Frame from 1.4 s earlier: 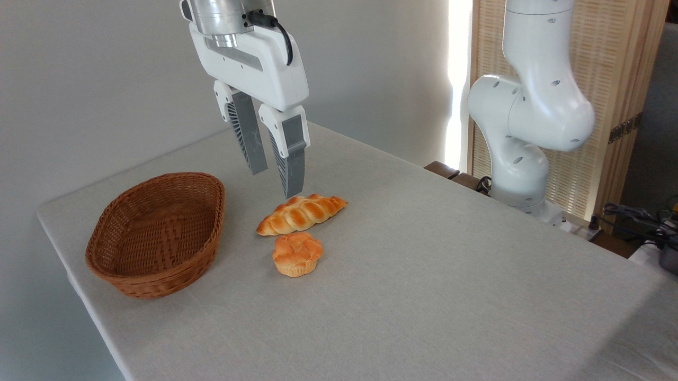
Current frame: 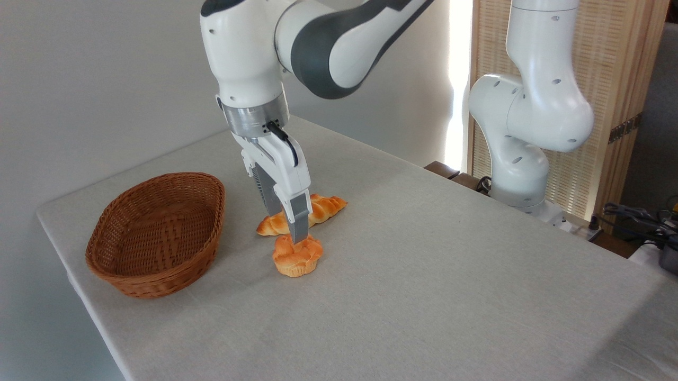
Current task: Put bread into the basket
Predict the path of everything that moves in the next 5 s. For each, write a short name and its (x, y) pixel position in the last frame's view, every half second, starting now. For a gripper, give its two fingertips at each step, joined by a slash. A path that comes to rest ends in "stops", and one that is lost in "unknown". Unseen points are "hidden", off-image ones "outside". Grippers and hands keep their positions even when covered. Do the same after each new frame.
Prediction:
orange muffin: (298, 255) (298, 255) (298, 255) (303, 252) (302, 252) (302, 253) (297, 255) (233, 226) (191, 226) (164, 247) (153, 257)
white gripper with gray fingers: (275, 214)/(300, 240) (279, 216)/(304, 243) (284, 225)/(310, 253) (291, 238)/(317, 266) (291, 239)/(315, 266) (293, 241)/(313, 266) (295, 244)/(303, 256) (233, 214)/(241, 226) (190, 211)/(200, 226) (158, 225)/(172, 247) (141, 228)/(158, 252)

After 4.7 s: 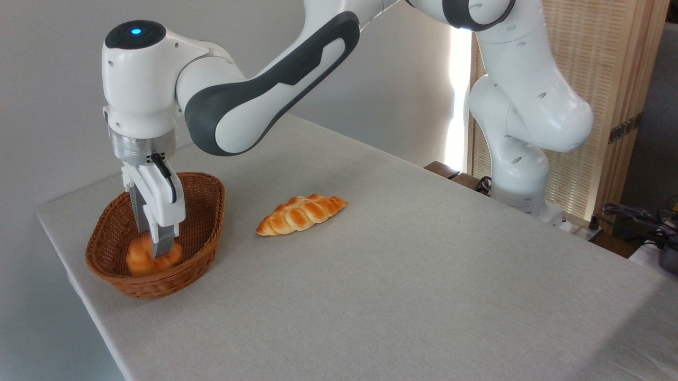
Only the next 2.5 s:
white gripper with gray fingers: (145, 231)/(161, 255) (139, 225)/(157, 251) (174, 182)/(202, 214) (216, 169)/(250, 200) (224, 170)/(256, 199) (240, 170)/(271, 196)

